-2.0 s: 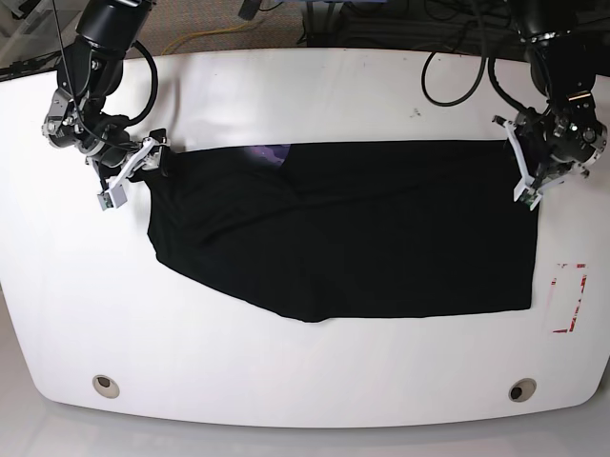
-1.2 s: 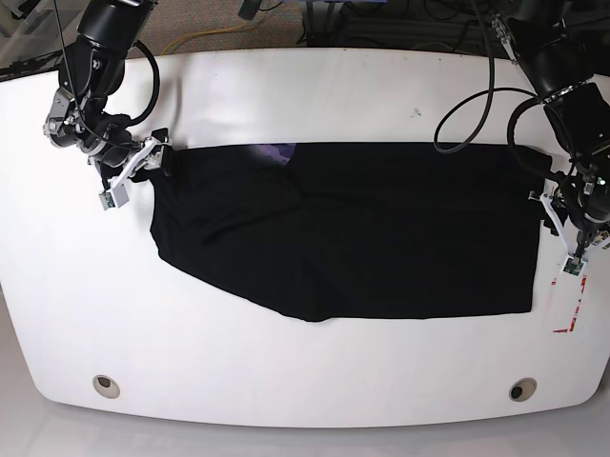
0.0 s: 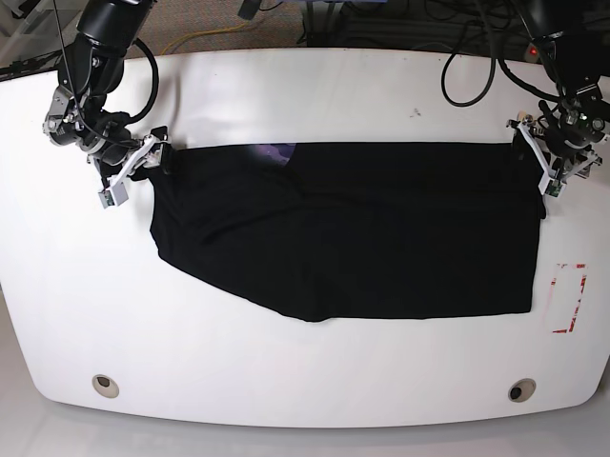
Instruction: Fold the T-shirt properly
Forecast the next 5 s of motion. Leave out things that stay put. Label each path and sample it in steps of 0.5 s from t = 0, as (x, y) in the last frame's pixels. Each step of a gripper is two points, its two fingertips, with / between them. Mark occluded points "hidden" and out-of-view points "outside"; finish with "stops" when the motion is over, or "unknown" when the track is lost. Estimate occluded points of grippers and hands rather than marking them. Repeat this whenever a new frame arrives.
black T-shirt with colorful print: (348, 227) (350, 225) (353, 194) (357, 163) (357, 157) (362, 159) stops
robot's left gripper: (551, 177)/(519, 164) (531, 171)/(529, 170) (554, 124)/(551, 123) (572, 121)/(544, 107) (539, 147)/(512, 131) (566, 171)/(540, 158) (570, 177)/(542, 164) (561, 164)/(534, 152) (567, 192)/(539, 180) (585, 231)/(552, 229) (580, 243)/(540, 251)
robot's right gripper: (174, 170)/(145, 173) (161, 161)/(159, 161) (157, 119)/(154, 120) (160, 102)/(128, 111) (170, 116)/(138, 124) (174, 117)/(144, 124) (162, 169)/(131, 176) (172, 215)/(142, 220) (220, 213)/(191, 222) (228, 210)/(220, 213) (225, 211)/(223, 212)

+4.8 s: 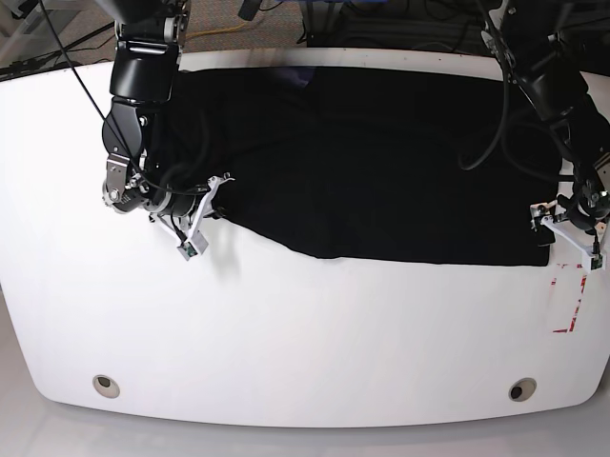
black T-shirt with colorful print: (361, 162) (361, 162) (361, 162) (354, 164) (346, 166) (341, 148) (342, 121) (343, 112) (337, 115) (328, 120) (325, 122)
robot's left gripper: (588, 235)/(547, 244) (575, 243)/(538, 254) (553, 254)/(525, 259) (524, 265)/(523, 265) (527, 255)/(526, 255) (543, 203)/(542, 203) (556, 162)/(555, 162) (562, 148)/(526, 132) (552, 174)/(514, 157) (535, 148)/(508, 137) (532, 150)/(505, 139)
robot's right gripper: (225, 211)/(223, 212) (225, 211)/(223, 211) (225, 211)/(223, 212) (214, 229)/(212, 230) (196, 221)/(194, 222) (183, 190)/(182, 191) (183, 137)/(181, 138) (191, 120)/(163, 134) (188, 166)/(160, 178) (177, 190)/(155, 192) (196, 206)/(179, 202)

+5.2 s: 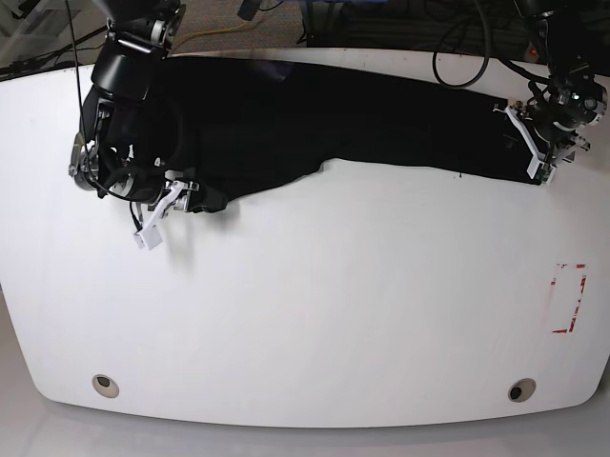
black T-shirt with colorful print: (325, 123) (325, 124) (326, 122) (331, 117) (334, 114) (334, 114) (334, 114) (330, 144) (323, 165) stops
robot's left gripper: (532, 150)/(505, 139) (532, 150)/(505, 139) (532, 149)/(505, 139) (535, 151)/(508, 140) (535, 151)/(508, 139) (535, 151)/(508, 139) (535, 151)/(508, 139) (527, 156)/(499, 146) (532, 187)/(493, 175) (542, 154)/(509, 152) (512, 166)/(483, 166)
robot's right gripper: (218, 208)/(200, 206) (224, 208)/(224, 208) (204, 209)/(204, 209) (183, 144)/(182, 144) (171, 102)/(168, 103) (134, 92)/(112, 97) (212, 106)/(186, 118) (194, 166)/(166, 175) (179, 183)/(151, 190) stops

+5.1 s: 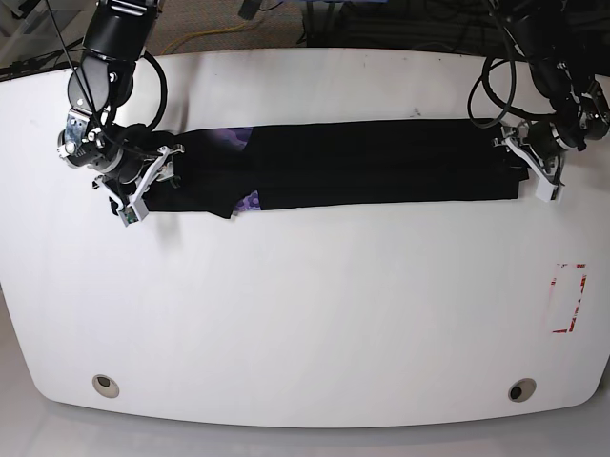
black T-shirt with colorful print: (326, 166) (301, 171) (281, 175) (271, 178) (262, 180) (258, 180) (255, 177) (252, 175) (248, 175) (245, 172) (241, 167)
robot's left gripper: (506, 165)/(486, 165) (494, 173)/(488, 172) (392, 196)/(388, 191) (320, 199)/(315, 194) (311, 209)/(306, 204) (277, 220)/(255, 191) (343, 248)/(317, 218) (396, 206)/(372, 181) (385, 204)/(360, 180) (387, 201)/(362, 176) (382, 225)/(355, 197)
robot's right gripper: (179, 180)/(151, 187) (179, 180)/(151, 187) (182, 180)/(154, 187) (184, 181)/(156, 188) (184, 181)/(156, 188) (184, 181)/(156, 188) (184, 185)/(155, 195) (263, 190)/(238, 205) (319, 200)/(295, 221) (259, 182)/(236, 205) (186, 219)/(156, 234)

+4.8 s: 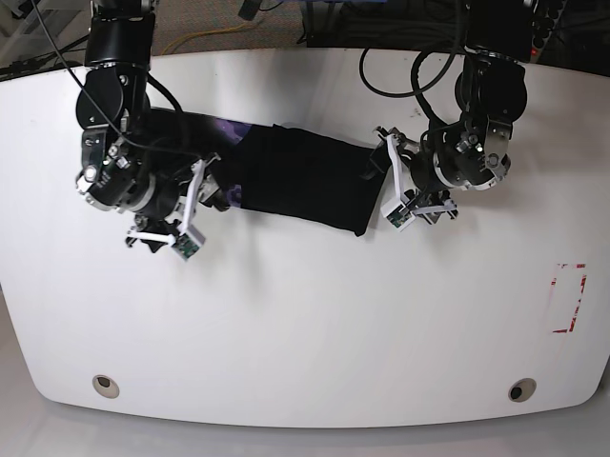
black T-shirt with colorful print: (243, 169) (237, 166) (234, 164) (235, 169) (235, 179) (231, 190) (241, 201) (264, 206) stops
robot's left gripper: (390, 207)/(364, 181) (347, 215)/(323, 186) (357, 196)/(334, 170) (356, 204)/(333, 178) (357, 204)/(334, 178) (336, 208)/(312, 186) (313, 204)/(288, 185) (311, 202)/(286, 185) (321, 206)/(295, 189) (351, 222)/(322, 203) (428, 208)/(398, 184)
robot's right gripper: (227, 209)/(199, 233) (123, 202)/(103, 198) (95, 154)/(77, 147) (139, 156)/(122, 149) (138, 170)/(133, 167) (126, 193)/(123, 193) (191, 222)/(187, 224) (271, 220)/(267, 222) (270, 215)/(237, 232) (268, 223)/(234, 245) (278, 212)/(245, 233)

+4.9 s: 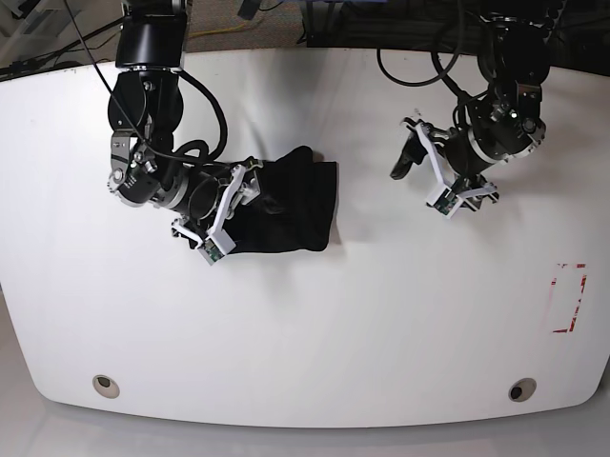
black T-shirt with colorful print: (267, 205) (261, 217) (258, 225) (254, 227) (258, 233) (258, 233) (256, 227) (270, 221) (308, 217) stops
robot's left gripper: (419, 208)/(390, 184) (437, 193)/(408, 168) (370, 204)/(346, 173) (288, 232)/(267, 199) (304, 231)/(284, 204) (368, 279)/(343, 253) (387, 236)/(361, 209) (385, 205)/(358, 176) (385, 222)/(357, 192) (358, 264)/(319, 239) (323, 246)/(287, 226)
robot's right gripper: (279, 212)/(246, 234) (312, 230)/(283, 248) (251, 275)/(219, 289) (203, 255)/(172, 265) (207, 245)/(177, 251) (208, 247)/(175, 264) (181, 271)/(148, 284) (205, 205)/(172, 222) (283, 180)/(251, 207) (231, 194)/(195, 216) (215, 195)/(179, 214)

